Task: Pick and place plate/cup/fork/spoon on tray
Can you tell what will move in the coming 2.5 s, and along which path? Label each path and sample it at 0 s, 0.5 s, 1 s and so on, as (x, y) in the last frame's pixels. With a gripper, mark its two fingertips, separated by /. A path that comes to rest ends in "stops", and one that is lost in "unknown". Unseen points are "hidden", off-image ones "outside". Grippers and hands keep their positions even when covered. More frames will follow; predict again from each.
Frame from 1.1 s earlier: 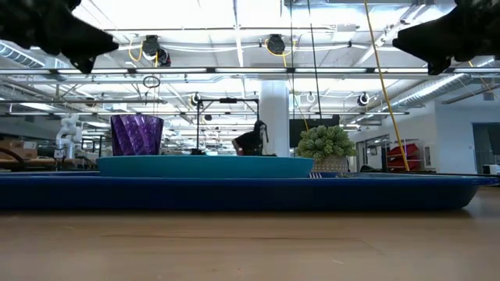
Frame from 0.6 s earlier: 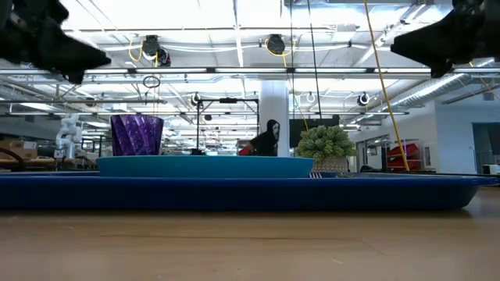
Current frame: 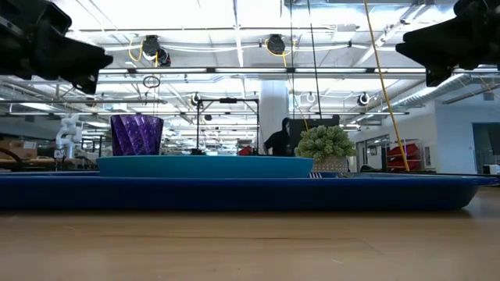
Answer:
robot's left gripper: (112, 58)/(104, 52) (117, 69)/(111, 64) stops

